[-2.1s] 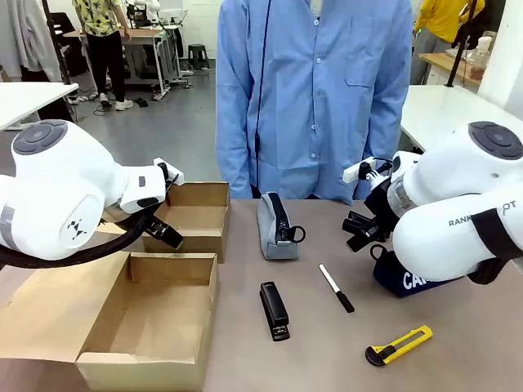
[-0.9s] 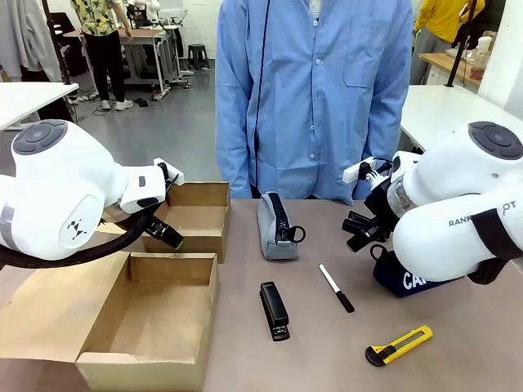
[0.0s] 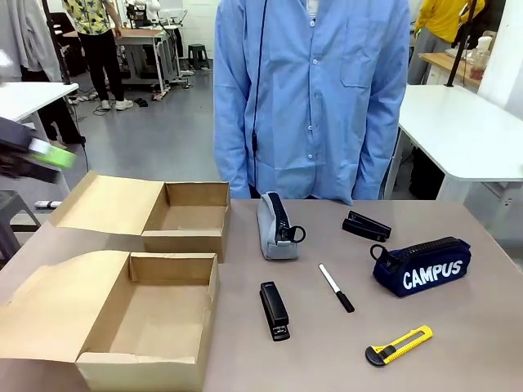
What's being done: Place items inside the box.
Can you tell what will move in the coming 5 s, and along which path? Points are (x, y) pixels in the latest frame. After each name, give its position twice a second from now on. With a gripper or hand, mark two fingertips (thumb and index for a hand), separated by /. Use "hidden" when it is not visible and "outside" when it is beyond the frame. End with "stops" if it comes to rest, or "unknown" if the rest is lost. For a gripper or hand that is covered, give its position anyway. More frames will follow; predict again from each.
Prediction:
navy CAMPUS pencil case: (422, 267) (422, 267) (422, 267) (422, 267) (422, 268) (380, 213) (336, 177) (287, 159) (220, 194) (180, 215) (180, 214)
hand on the left: outside outside outside outside outside (257, 191)/(249, 197) (267, 158)/(268, 169) (267, 134)/(275, 148) (218, 179)/(210, 186) (208, 188)/(196, 193) (238, 162)/(234, 169)
hand on the right: outside outside (354, 202)/(360, 208) (372, 203)/(388, 214) (405, 249)/(421, 271) (376, 210)/(393, 213) (337, 174)/(351, 178) (309, 151)/(319, 160) (334, 182)/(341, 189) (349, 201)/(355, 207) outside
robot's left gripper: (63, 165)/(56, 180) outside outside outside stops
robot's right gripper: outside outside outside outside outside outside outside (479, 218)/(462, 224) (479, 215)/(460, 223) (413, 199)/(396, 219) (378, 206)/(365, 225)

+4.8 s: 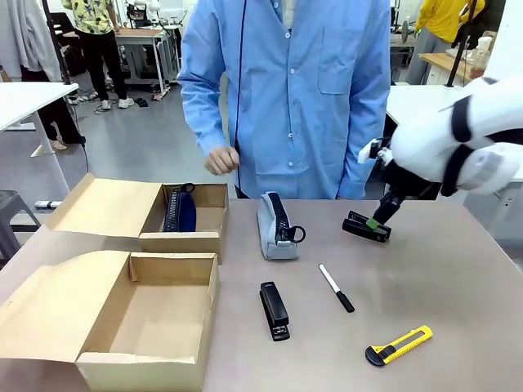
black stapler: (366, 226) (366, 226) (366, 226) (366, 226) (367, 226) (376, 228) (424, 237) (472, 246) (501, 252) (503, 253) (411, 259)
black stapler: (275, 310) (275, 310) (275, 310) (275, 310) (275, 310) (274, 307) (273, 291) (271, 274) (251, 249) (203, 211) (204, 219)
hand on the left: (238, 162)/(234, 169) outside outside outside outside (260, 177)/(255, 186) (268, 213)/(261, 223) (276, 248)/(267, 260) (261, 250)/(253, 262) (212, 203)/(210, 209) (213, 202)/(212, 214)
robot's right gripper: (383, 206)/(369, 226) (376, 209)/(364, 227) (374, 218)/(362, 234) (366, 229)/(358, 240) (364, 229)/(360, 236) (365, 228)/(359, 235) (391, 228)/(383, 234) (494, 263)/(480, 261) (492, 255)/(478, 255) (502, 256)/(488, 254) (404, 263)/(388, 260)

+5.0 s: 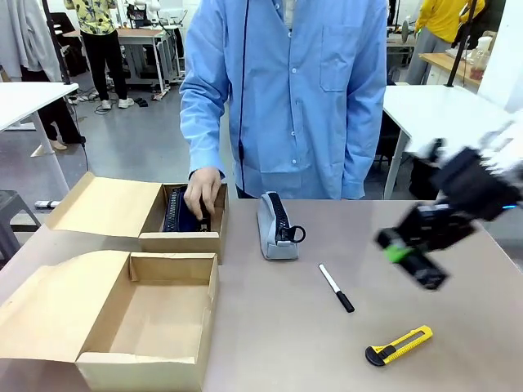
black stapler: (411, 259) (304, 283) (277, 290) (180, 308) (155, 306) (151, 298) (146, 326) stops
white pen with black cap: (337, 288) (337, 288) (337, 288) (337, 288) (337, 288) (337, 288) (337, 288) (340, 273) (334, 254) (287, 218) (241, 181)
hand on the left: (213, 202)/(212, 214) (244, 186)/(235, 190) outside outside outside outside outside outside outside outside (218, 163)/(227, 177)
hand on the right: outside outside outside outside outside outside outside outside (335, 266)/(346, 271) (325, 227)/(328, 235) (316, 189)/(310, 200)
robot's right gripper: (404, 263)/(388, 260) (302, 282)/(282, 284) (280, 291)/(260, 294) (176, 305)/(150, 311) (160, 307)/(136, 312) (164, 296)/(127, 300) (167, 297)/(120, 303) (167, 297)/(114, 304) (177, 311)/(120, 324) (180, 311)/(123, 326) (306, 281)/(256, 281)

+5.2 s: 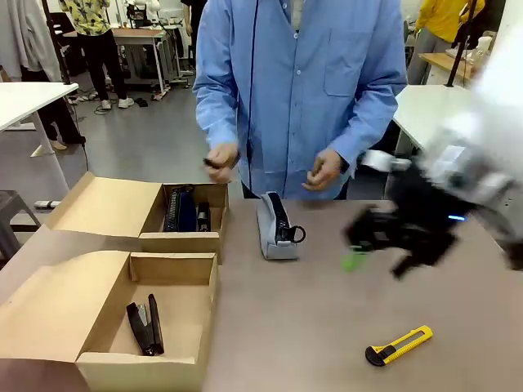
white pen with black cap: (222, 167) (221, 201) (220, 222) hidden hidden hidden hidden hidden hidden hidden hidden
yellow utility knife: (398, 345) (398, 345) (398, 345) (398, 345) (398, 345) (398, 345) (398, 345) (394, 342) (384, 334) (344, 239) (290, 178)
hand on the left: (218, 163)/(227, 177) (217, 184)/(213, 194) (228, 187)/(219, 193) (247, 171)/(240, 176) outside outside outside outside outside (247, 190)/(243, 194) (265, 166)/(265, 177)
hand on the right: (312, 173)/(303, 185) (332, 190)/(332, 199) (343, 201)/(349, 207) outside (333, 200)/(338, 207) outside (337, 216)/(347, 233) (356, 287)/(379, 309) (371, 325)/(388, 344) (340, 242)/(352, 258) (290, 171)/(298, 187)
robot's right gripper: (388, 279)/(341, 269) outside/(504, 218) outside outside outside outside (495, 259)/(470, 232) outside outside outside (454, 281)/(420, 260)

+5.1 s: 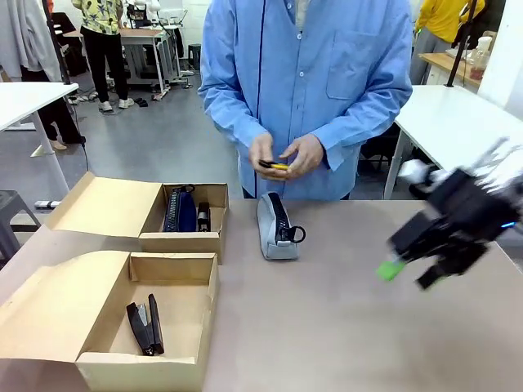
yellow utility knife: (279, 166) (246, 183) (214, 201) (208, 212) (209, 219) stops
gray pencil case: (278, 226) (278, 226) (278, 226) (278, 226) (278, 226) (278, 226) (278, 226) (278, 226) (294, 231) (362, 281) (371, 287)
hand on the left: (268, 161)/(270, 173) (244, 184)/(240, 191) (220, 207)/(210, 209) (214, 219)/(203, 222) (212, 226)/(203, 230) outside outside outside outside outside (191, 186)/(181, 189)
hand on the right: (280, 157)/(288, 172) outside outside outside outside outside outside outside outside (329, 198)/(336, 205) (257, 172)/(256, 180)
robot's right gripper: (423, 290)/(385, 278) (425, 288)/(386, 275) (357, 250)/(312, 245) (316, 221)/(274, 217) (316, 216)/(277, 216) (293, 214)/(258, 214) (278, 221)/(272, 221) (281, 224)/(274, 224) (288, 223)/(284, 223) (367, 284)/(361, 282) (385, 285)/(379, 283)

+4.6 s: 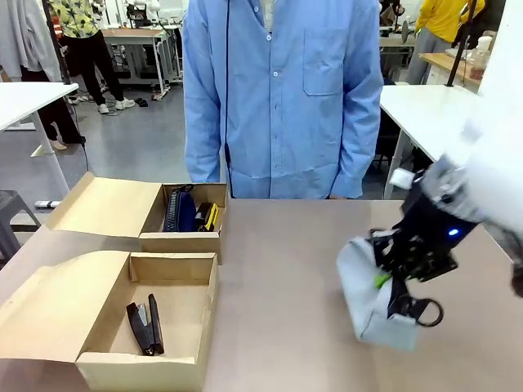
gray pencil case: (378, 293) (369, 285) (339, 278) (386, 263) (432, 249) (399, 261) (324, 272) (255, 278) (197, 284) (164, 287) (160, 292)
cardboard box with hinged lid: (141, 217) (141, 217) (141, 217) (162, 215) (183, 213) (184, 220) (184, 221) (184, 221) (184, 221) (184, 221) hidden
hand on the left: outside (191, 186)/(181, 189) (139, 164)/(144, 176) (177, 164)/(174, 169) (216, 163)/(204, 162) (226, 181)/(219, 187) (231, 178)/(227, 183) outside outside outside outside
hand on the right: (329, 198)/(336, 205) (239, 165)/(236, 174) (102, 203)/(92, 232) (150, 200)/(144, 224) (199, 198)/(197, 216) (213, 222)/(221, 229) (254, 188)/(261, 195) outside outside outside outside
robot's right gripper: (382, 286)/(376, 284) (377, 280)/(371, 277) (351, 270)/(345, 267) (440, 234)/(434, 231) (442, 241)/(436, 238) (415, 252)/(409, 250) (341, 269)/(335, 267) (198, 274)/(190, 271) (211, 275)/(204, 272) (176, 270)/(169, 268) (168, 273)/(161, 272)

